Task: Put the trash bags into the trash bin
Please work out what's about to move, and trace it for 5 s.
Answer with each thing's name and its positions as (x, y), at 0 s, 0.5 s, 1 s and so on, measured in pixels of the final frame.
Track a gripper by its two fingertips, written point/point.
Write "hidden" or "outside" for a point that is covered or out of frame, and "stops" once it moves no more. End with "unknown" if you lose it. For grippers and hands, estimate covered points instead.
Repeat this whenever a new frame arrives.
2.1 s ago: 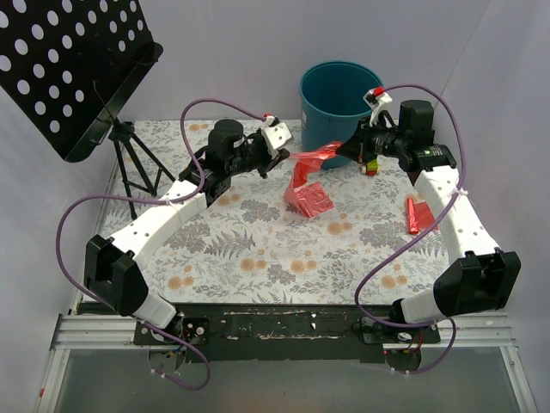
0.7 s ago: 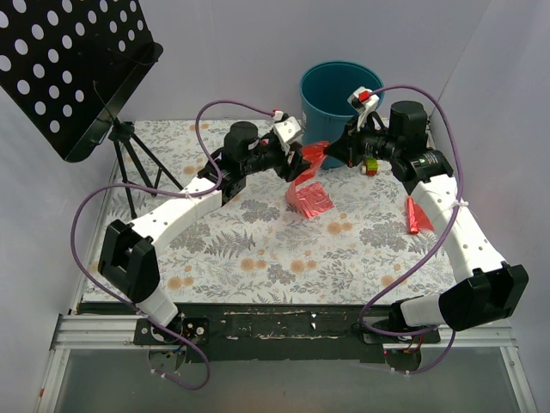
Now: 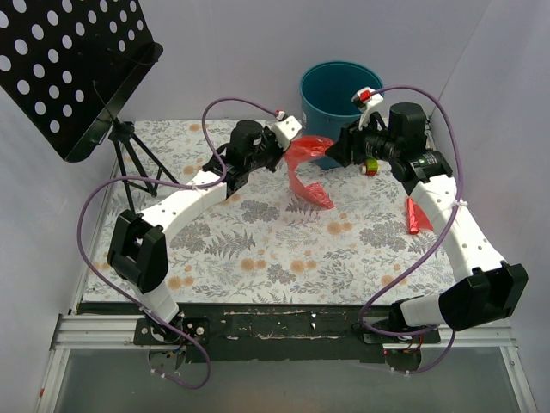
red translucent trash bag: (308, 168) (303, 174) (299, 172) (293, 175) (286, 177) (281, 176) (278, 172) (274, 166) (272, 160) (267, 161) (264, 165)
robot's left gripper: (286, 149)/(287, 150) (292, 154)/(293, 155) (292, 150)/(294, 151) (291, 145)/(292, 147) (284, 147)/(286, 148) (277, 146)/(279, 147) (271, 143)/(272, 144) (268, 142)/(270, 143) (261, 142)/(262, 143) stops
robot's right gripper: (326, 151)/(337, 144) (301, 157)/(316, 135) (294, 165)/(307, 139) (283, 158)/(298, 133) (283, 153)/(298, 126) (276, 157)/(289, 128) (272, 185)/(279, 153) (288, 151)/(288, 151) (307, 153)/(318, 136) (274, 160)/(284, 139) (267, 148)/(277, 130)

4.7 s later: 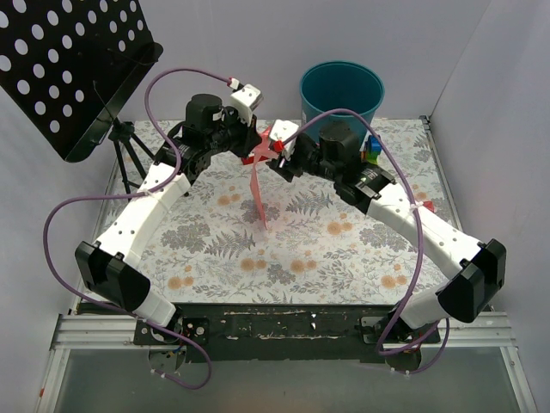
red translucent trash bag: (263, 163) (266, 166) (269, 169) (268, 163) (266, 151) (274, 146) (276, 149) (274, 153) (272, 158) (273, 178) (279, 178)
robot's left gripper: (261, 139)/(262, 140) (262, 138)/(264, 139) (265, 140)/(266, 141) (258, 134)/(259, 135) (252, 123)/(253, 125) (262, 120)/(264, 122) (266, 137)/(267, 138) (263, 153)/(269, 161) (250, 136)/(266, 156) (260, 132)/(271, 160) (280, 136)/(281, 139)
robot's right gripper: (266, 162)/(275, 142) (266, 146)/(277, 127) (277, 128)/(290, 112) (293, 116)/(307, 103) (297, 152)/(303, 143) (288, 160)/(299, 140) (295, 150)/(305, 133) (296, 139)/(296, 139) (293, 141)/(293, 141) (294, 144)/(294, 144) (304, 145)/(304, 145)

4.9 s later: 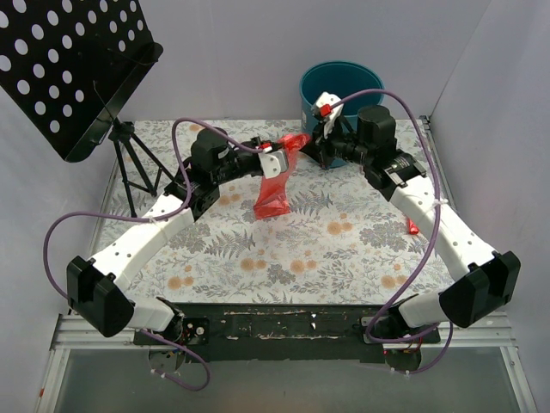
red translucent trash bag: (277, 179) (295, 174) (299, 174) (297, 175) (298, 166) (301, 149) (294, 154) (288, 159) (283, 157) (280, 157) (277, 160)
robot's left gripper: (283, 143)/(284, 147) (261, 117)/(267, 126) (302, 150)/(305, 163) (316, 152)/(317, 166) (314, 146)/(314, 148) (282, 121)/(283, 123) (272, 125)/(273, 126) (271, 137)/(272, 138) (269, 129)/(271, 130) (267, 120)/(269, 122) (255, 131)/(266, 143)
robot's right gripper: (298, 146)/(298, 146) (328, 141)/(328, 141) (327, 142)/(327, 142) (327, 142)/(327, 142) (328, 144)/(328, 144) (353, 144)/(353, 144) (352, 149)/(352, 149) (336, 157)/(341, 151) (303, 182)/(306, 172) (300, 178)/(304, 167) (298, 167)/(298, 167)

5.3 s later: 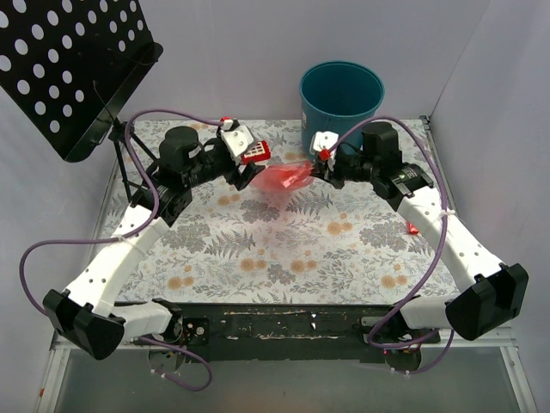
red translucent trash bag: (282, 178) (285, 189) (290, 182) (289, 176) (291, 163) (297, 154) (301, 150) (290, 160) (279, 171) (286, 173) (291, 174)
robot's left gripper: (250, 142)/(265, 166) (274, 147)/(282, 171) (280, 149)/(289, 169) (291, 164)/(293, 168) (261, 146)/(262, 148) (243, 129)/(245, 130) (234, 129)/(236, 130) (242, 134)/(243, 135) (242, 130)/(243, 131) (242, 144)/(259, 167) (280, 162)/(288, 180)
robot's right gripper: (306, 173)/(306, 173) (305, 171)/(305, 171) (309, 159)/(309, 159) (308, 155)/(308, 155) (333, 153)/(333, 153) (354, 151)/(354, 151) (373, 148)/(373, 148) (339, 159)/(346, 152) (299, 177)/(303, 167) (298, 165)/(298, 165) (301, 158)/(301, 158)

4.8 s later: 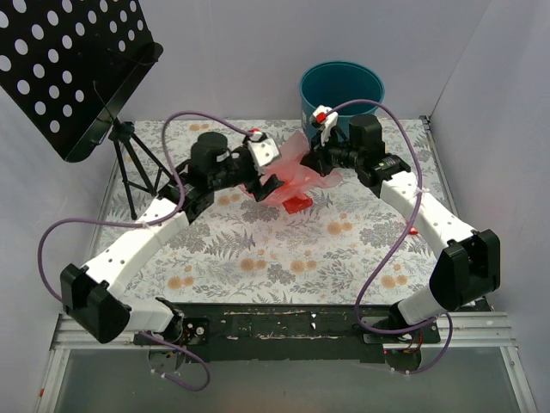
red translucent trash bag: (290, 174) (292, 164) (290, 164) (290, 163) (290, 92) (292, 195) (292, 228) (287, 166) (284, 25) (278, 79) (271, 132)
robot's left gripper: (272, 155)/(285, 182) (259, 153)/(260, 154) (241, 140)/(243, 141) (251, 137)/(252, 138) (257, 54)/(259, 55) (280, 157)/(281, 159) (259, 211)/(260, 212) (240, 188)/(241, 189) outside (262, 228)/(262, 230) (247, 190)/(249, 191)
robot's right gripper: (300, 160)/(300, 160) (317, 153)/(317, 153) (336, 157)/(336, 157) (334, 156)/(334, 156) (321, 49)/(321, 49) (321, 158)/(321, 158) (321, 210)/(321, 210) (322, 162)/(322, 162) outside (331, 250)/(331, 250) (315, 188)/(315, 188)

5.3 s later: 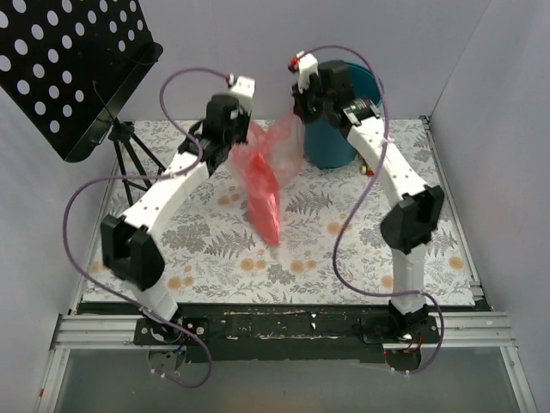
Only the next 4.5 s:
red translucent trash bag: (266, 168) (272, 100) (279, 185) (279, 199) (277, 147) (278, 118) (279, 97) (275, 85) (271, 81) (270, 77)
robot's left gripper: (240, 125)/(242, 125) (243, 13)/(246, 14) (253, 226)/(253, 227) (250, 171)/(251, 172) (243, 96)/(245, 97) (249, 73)/(251, 73) (237, 46)/(239, 45) (235, 34)/(237, 34) (228, 25)/(230, 24) (226, 19)/(228, 18)
robot's right gripper: (293, 110)/(293, 110) outside (323, 237)/(323, 237) (310, 191)/(319, 182) (310, 169)/(319, 162) (319, 127)/(331, 119) (319, 129)/(332, 124) (301, 126)/(312, 121) (295, 129)/(305, 123) (278, 116)/(290, 112)

